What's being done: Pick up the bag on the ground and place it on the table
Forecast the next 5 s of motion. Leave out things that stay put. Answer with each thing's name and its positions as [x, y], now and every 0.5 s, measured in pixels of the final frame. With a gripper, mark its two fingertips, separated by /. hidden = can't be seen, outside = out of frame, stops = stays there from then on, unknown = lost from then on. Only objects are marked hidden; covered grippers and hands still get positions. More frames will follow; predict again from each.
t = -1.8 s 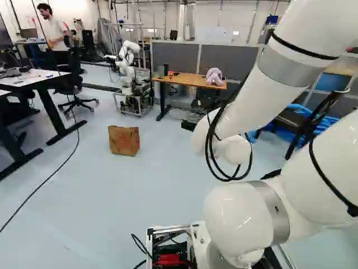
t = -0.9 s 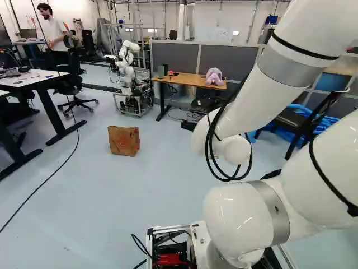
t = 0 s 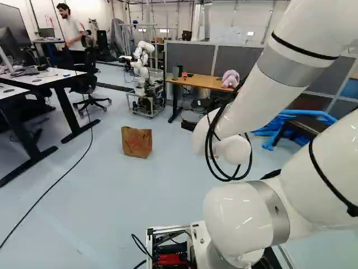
brown paper bag: [137, 142] [147, 144] [156, 148] [161, 155] [165, 163] [171, 169] [178, 175] [182, 179] stops
robot's right gripper: [185, 121]/[209, 120] [185, 121]/[209, 120] [185, 121]/[209, 120] [185, 121]/[209, 120] [185, 121]/[209, 120] [185, 121]/[209, 120] [185, 121]/[209, 120] [185, 121]/[209, 120] [185, 119]/[208, 118] [183, 118]/[205, 117] [181, 115]/[203, 114]

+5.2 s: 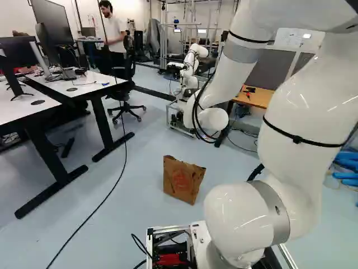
robot's right gripper: [181, 115]/[202, 114] [180, 120]/[199, 119] [180, 126]/[199, 125] [179, 132]/[197, 131] [179, 139]/[196, 136] [179, 147]/[194, 141] [180, 156]/[192, 147] [183, 164]/[192, 153] [183, 165]/[191, 153] [183, 168]/[189, 156] [182, 171]/[187, 158]

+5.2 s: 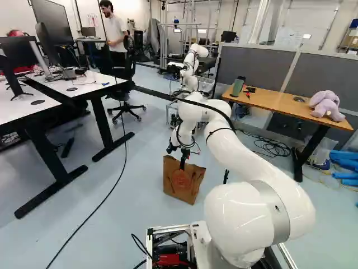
brown paper bag: [183, 179] [183, 179] [183, 179] [183, 179] [184, 178] [184, 175] [183, 172] [183, 169] [182, 166] [181, 163] [181, 161]
robot's right gripper: [182, 172]/[187, 160] [182, 175]/[187, 163] [181, 177]/[187, 165] [183, 175]/[185, 169] [184, 173]/[184, 172] [184, 170]/[184, 170] [184, 167]/[184, 167] [183, 164]/[184, 164] [183, 162]/[183, 162] [182, 160]/[183, 160] [183, 156]/[183, 156]

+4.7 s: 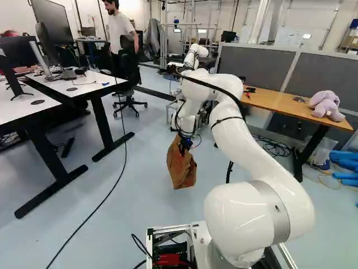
brown paper bag: [181, 163] [181, 160] [182, 157] [182, 154] [183, 151] [183, 146] [183, 142] [184, 139] [184, 136] [185, 132] [185, 126]
robot's right gripper: [183, 158]/[183, 158] [183, 155]/[183, 155] [183, 152]/[184, 152] [184, 149]/[184, 149] [185, 146]/[185, 146] [185, 142]/[186, 142] [185, 138]/[186, 138] [185, 135]/[186, 135] [185, 132]/[186, 132] [185, 127]/[186, 127] [186, 121]/[186, 121]

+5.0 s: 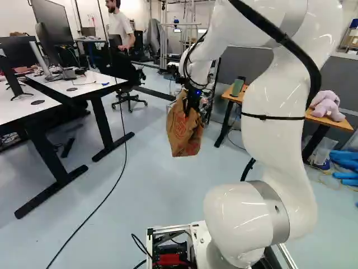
brown paper bag: [185, 126] [186, 122] [190, 119] [194, 117] [195, 111] [195, 104] [196, 98] [197, 93] [200, 89] stops
robot's right gripper: [186, 121]/[186, 121] [187, 116]/[188, 116] [190, 113]/[190, 113] [193, 110]/[194, 110] [194, 103]/[195, 103] [194, 95]/[195, 95] [195, 89]/[196, 89] [196, 83]/[197, 83] [198, 79]/[199, 79] stops

